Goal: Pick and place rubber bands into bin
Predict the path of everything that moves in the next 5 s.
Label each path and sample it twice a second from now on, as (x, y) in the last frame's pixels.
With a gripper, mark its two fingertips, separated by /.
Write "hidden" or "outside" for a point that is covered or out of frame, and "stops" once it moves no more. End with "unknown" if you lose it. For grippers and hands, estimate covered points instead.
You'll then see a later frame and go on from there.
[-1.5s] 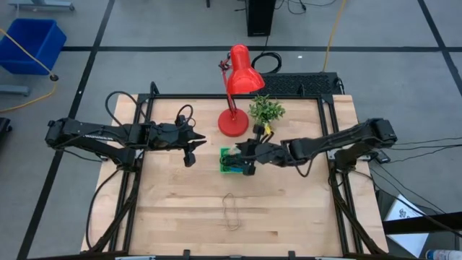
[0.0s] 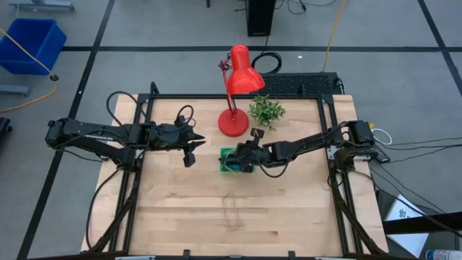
robot's left gripper: (205, 138)/(206, 141) (205, 138)/(206, 141) (205, 138)/(206, 141) (205, 138)/(206, 141) (205, 138)/(206, 141) (205, 138)/(206, 141) (205, 139)/(206, 142) (207, 141)/(208, 144) (208, 140)/(209, 144) (226, 167)/(226, 171) (227, 188)/(227, 192)
robot's right gripper: (241, 145)/(241, 145) (244, 142)/(244, 142) (236, 151)/(236, 151) (235, 153)/(236, 153) (235, 153)/(236, 151) (234, 156)/(237, 149) (238, 147)/(241, 139) (258, 146)/(262, 138) (270, 156)/(273, 148) (277, 156)/(280, 148) (277, 152)/(280, 144)

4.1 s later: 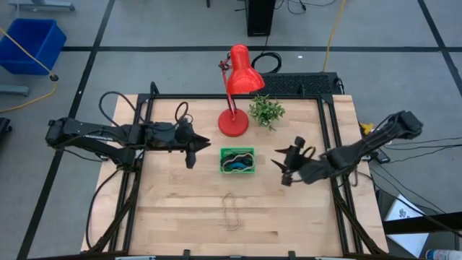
beige rubber band: (231, 212) (231, 212) (231, 212) (231, 212) (231, 212) (231, 212) (231, 212) (232, 211) (232, 188) (243, 160) (242, 160)
robot's left gripper: (209, 141)/(210, 144) (228, 173)/(227, 177) (230, 190)/(230, 193) (229, 194)/(229, 198) (228, 193)/(229, 196) (226, 190)/(226, 194) (225, 195)/(226, 198) (225, 196)/(225, 196) (233, 179)/(233, 179) (241, 145)/(241, 146) (246, 146)/(246, 146)

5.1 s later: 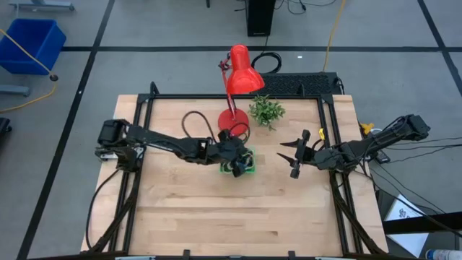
robot's left gripper: (247, 149)/(247, 149) (245, 154)/(245, 154) (236, 156)/(236, 158) (234, 160)/(235, 162) (227, 149)/(228, 151) (209, 133)/(210, 136) (191, 132)/(191, 134) (181, 134)/(181, 136) (182, 139)/(182, 141) stops
robot's right gripper: (278, 153)/(280, 144) (278, 153)/(280, 144) (278, 153)/(280, 144) (278, 153)/(280, 144) (278, 153)/(280, 144) (284, 152)/(285, 143) (291, 140)/(293, 132) (296, 137)/(298, 130) (291, 141)/(293, 134) stops

